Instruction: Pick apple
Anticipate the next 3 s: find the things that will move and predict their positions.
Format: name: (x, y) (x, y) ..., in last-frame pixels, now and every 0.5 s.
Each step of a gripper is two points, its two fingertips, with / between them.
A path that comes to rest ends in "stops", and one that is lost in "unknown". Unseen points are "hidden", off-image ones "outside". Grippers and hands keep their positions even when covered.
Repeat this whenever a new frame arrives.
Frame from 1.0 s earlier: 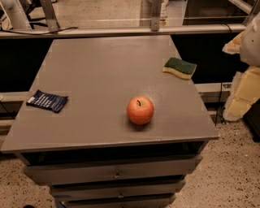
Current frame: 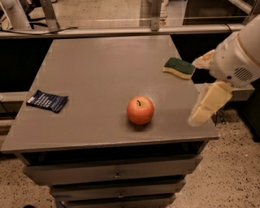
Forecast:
red apple: (140, 110) (140, 110) (140, 110) (140, 110) (139, 110) (142, 102) (144, 93)
robot gripper: (191, 122)/(193, 63) (164, 135)/(169, 80) (143, 143)/(151, 90) (134, 135)/(142, 91) (128, 123)/(135, 96) (130, 112)/(137, 88) (131, 101)/(139, 80)

